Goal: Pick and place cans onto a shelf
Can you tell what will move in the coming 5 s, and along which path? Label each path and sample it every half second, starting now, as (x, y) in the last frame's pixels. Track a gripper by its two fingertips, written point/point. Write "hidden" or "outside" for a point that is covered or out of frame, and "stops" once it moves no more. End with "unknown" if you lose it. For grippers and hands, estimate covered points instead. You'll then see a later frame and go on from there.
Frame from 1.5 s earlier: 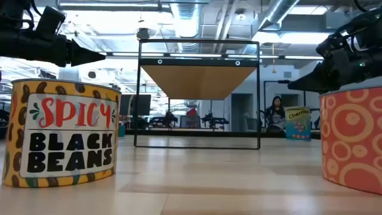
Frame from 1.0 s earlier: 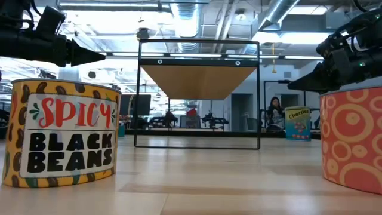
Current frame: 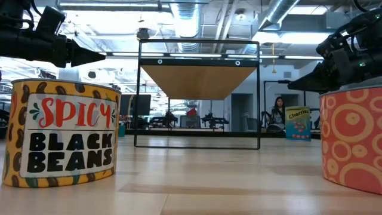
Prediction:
blue cherries can: (298, 124) (298, 124) (298, 124) (298, 124) (298, 124) (296, 124) (292, 120) (261, 75) (235, 69) hidden hidden
robot's right gripper: (290, 88)/(289, 89) (288, 83)/(288, 84) (284, 60)/(284, 61) (296, 84)/(298, 84) (286, 105)/(291, 104) (286, 111)/(288, 110) (282, 104)/(282, 104) (255, 60)/(255, 60) (218, 57)/(218, 57) (213, 64)/(213, 64) (212, 66)/(212, 66)

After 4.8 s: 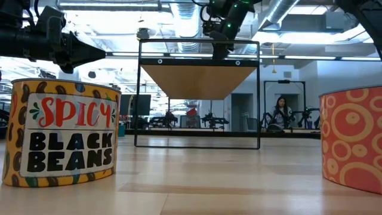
robot's left gripper: (105, 57)/(105, 55) (105, 57)/(105, 55) (105, 56)/(105, 55) (105, 56)/(105, 55) (109, 60)/(109, 60) (120, 61)/(120, 61) (113, 72)/(113, 72) (92, 70)/(92, 69) (77, 93)/(78, 94) (81, 101)/(83, 103) (78, 108)/(78, 108)
robot's right gripper: (212, 66)/(212, 66) (208, 64)/(209, 64) (211, 40)/(211, 40) (225, 51)/(225, 51) (242, 48)/(242, 48) (246, 54)/(246, 54) (257, 52)/(257, 52) stops

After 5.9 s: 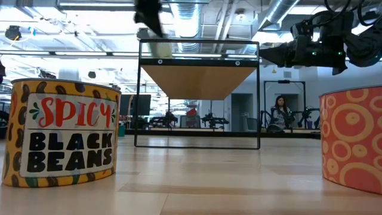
robot's left gripper: (164, 38)/(164, 38) (208, 57)/(208, 57) (215, 60)/(215, 60) (216, 61)/(217, 60) (214, 38)/(215, 38) (208, 66)/(208, 66) (201, 84)/(201, 84) (205, 80)/(205, 80) (204, 76)/(204, 76) (184, 57)/(184, 57) (163, 47)/(163, 47)
robot's right gripper: (257, 51)/(257, 51) (257, 51)/(257, 51) (257, 50)/(257, 50) (257, 50)/(257, 50) (257, 50)/(257, 50) (257, 51)/(257, 51) (257, 51)/(257, 51) (257, 51)/(257, 51) (257, 51)/(257, 51) (255, 41)/(255, 41) (275, 33)/(275, 33)

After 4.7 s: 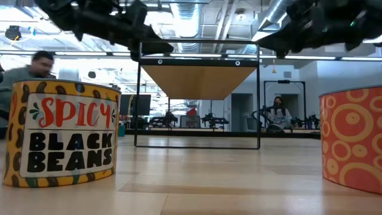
red can with orange circles: (371, 140) (371, 140) (371, 140) (364, 137) (336, 124) (335, 127) (333, 130) (338, 123) (344, 114) (341, 111) (338, 120)
robot's left gripper: (173, 50)/(173, 50) (163, 46)/(163, 46) (161, 33)/(161, 33) (160, 24)/(160, 24) (160, 25)/(160, 25) (158, 24)/(158, 24) (157, 23)/(157, 23) (157, 23)/(157, 23) (153, 17)/(153, 17) (149, 10)/(149, 10) (146, 8)/(146, 8)
robot's right gripper: (257, 42)/(257, 42) (290, 20)/(290, 20) outside/(366, 3) outside outside outside/(359, 73) (372, 111)/(351, 103) (358, 111)/(357, 111) (380, 87)/(379, 87) (357, 90)/(356, 90) (350, 89)/(346, 92)

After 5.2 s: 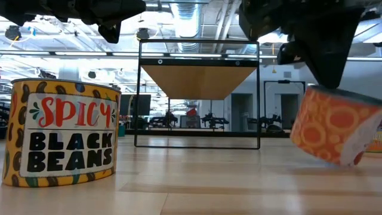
red can with orange circles: (338, 125) (327, 130) (326, 132) (329, 134) (330, 117) (328, 74) (327, 30) (293, 34) (250, 51) (224, 68) (221, 70)
robot's right gripper: (341, 91)/(337, 93) (327, 73)/(326, 74) (354, 76)/(343, 81) (351, 89)/(327, 98) (351, 112)/(330, 115) (337, 113)/(331, 113) (354, 14)/(352, 15) outside (220, 33)/(220, 33) (223, 59)/(223, 59) (219, 59)/(219, 59)

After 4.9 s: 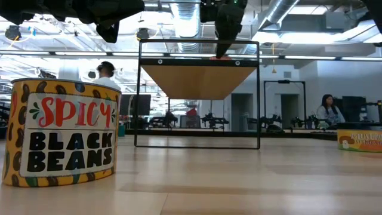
short yellow mushroom can: (364, 140) (364, 140) (364, 140) (364, 140) (364, 140) (364, 140) (364, 140) (364, 140) (362, 140) (352, 140) (346, 140)
robot's right gripper: (219, 59)/(219, 59) (216, 63)/(216, 63) (215, 67)/(215, 67) (215, 67)/(215, 68) (222, 28)/(222, 30) outside (304, 16)/(304, 17) (360, 98)/(356, 99) (363, 131)/(359, 127) (351, 134)/(349, 132) (346, 130)/(346, 130)

